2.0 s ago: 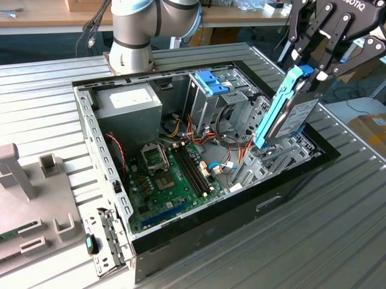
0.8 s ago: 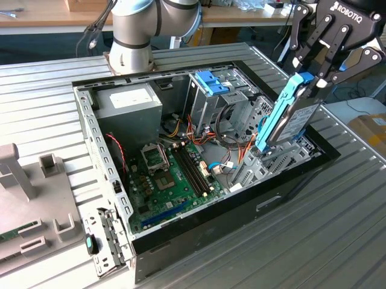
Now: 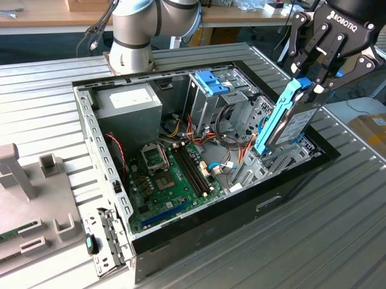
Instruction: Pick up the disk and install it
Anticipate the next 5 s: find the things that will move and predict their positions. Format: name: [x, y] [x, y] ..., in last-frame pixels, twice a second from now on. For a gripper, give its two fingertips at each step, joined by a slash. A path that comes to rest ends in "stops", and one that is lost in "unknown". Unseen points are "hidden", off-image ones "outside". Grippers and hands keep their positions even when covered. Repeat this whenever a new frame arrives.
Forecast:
hard drive in blue caddy: [290, 115] [290, 115] [289, 116] [288, 117] [287, 118] [285, 121] [282, 126] [279, 130] [277, 135] [274, 139] [269, 151]
Robotiq gripper: [297, 89]/[309, 103] [297, 89]/[308, 103] [296, 90]/[307, 104] [295, 92]/[306, 106] [293, 93]/[304, 107] [291, 97]/[302, 111] [288, 104]/[298, 117] [285, 110]/[295, 123] [282, 117]/[291, 130] [279, 123]/[288, 136] [275, 123]/[286, 139]

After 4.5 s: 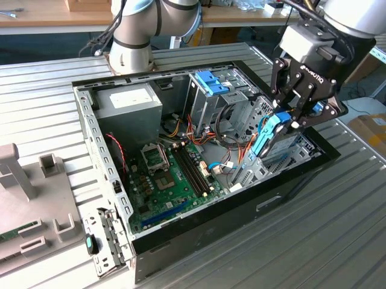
hard drive in blue caddy: [274, 139] [269, 151] [263, 162] stops
Robotiq gripper: [279, 123]/[288, 136] [275, 123]/[286, 139] [270, 123]/[285, 143] [271, 122]/[286, 142] [272, 121]/[288, 141] [274, 121]/[290, 140] [275, 120]/[292, 139] stops

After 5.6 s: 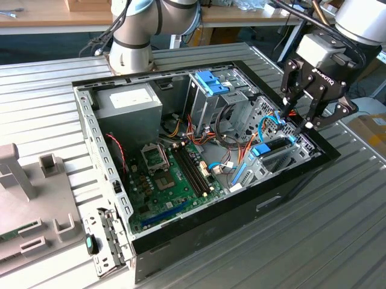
Robotiq gripper: [282, 116]/[297, 134] [284, 112]/[301, 128] [286, 110]/[303, 125] [285, 110]/[303, 125] [289, 110]/[307, 124] [292, 110]/[310, 122] [289, 110]/[308, 122] [289, 111]/[308, 122] [289, 111]/[308, 122] [290, 112]/[306, 122] [293, 114]/[303, 121]

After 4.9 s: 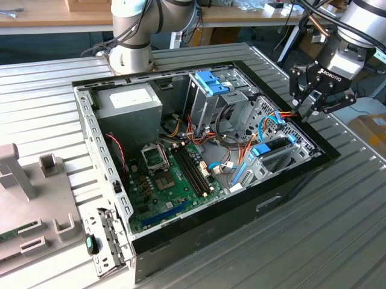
black power connector with coloured wires: [297, 117] [297, 117] [297, 117] [298, 116] [298, 116] [298, 116] [297, 116] [295, 115] [293, 115] [290, 115] [288, 116]
Robotiq gripper: [293, 114]/[303, 121] [293, 114]/[303, 121] [293, 115]/[304, 121] [296, 117]/[302, 120] [296, 117]/[302, 120] [296, 117]/[302, 120] [295, 117]/[301, 120] [293, 117]/[298, 120] [291, 116]/[296, 120] [288, 117]/[293, 121] [286, 118]/[290, 121]

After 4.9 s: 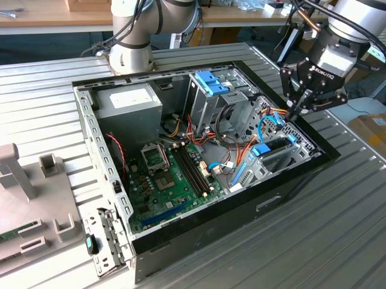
black power connector with coloured wires: [288, 116] [287, 115] [286, 114] [286, 115] [286, 115] [286, 115] [286, 116] [284, 119] [282, 121] stops
Robotiq gripper: [286, 118]/[291, 121] [285, 116]/[290, 120] [284, 116]/[289, 119] [284, 116]/[289, 120] [284, 116]/[289, 120] [284, 116]/[288, 120] [284, 116]/[288, 120] [281, 120]/[286, 124] [279, 122]/[283, 126] stops

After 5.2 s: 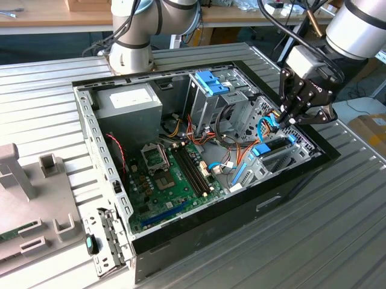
black power connector with coloured wires: [279, 123] [279, 126] [278, 129] [278, 131] [275, 134] [274, 135] stops
Robotiq gripper: [277, 123]/[281, 128] [276, 126]/[281, 131] [276, 128]/[280, 133] [275, 130]/[279, 135] [273, 133]/[277, 138] [273, 135]/[276, 140] stops

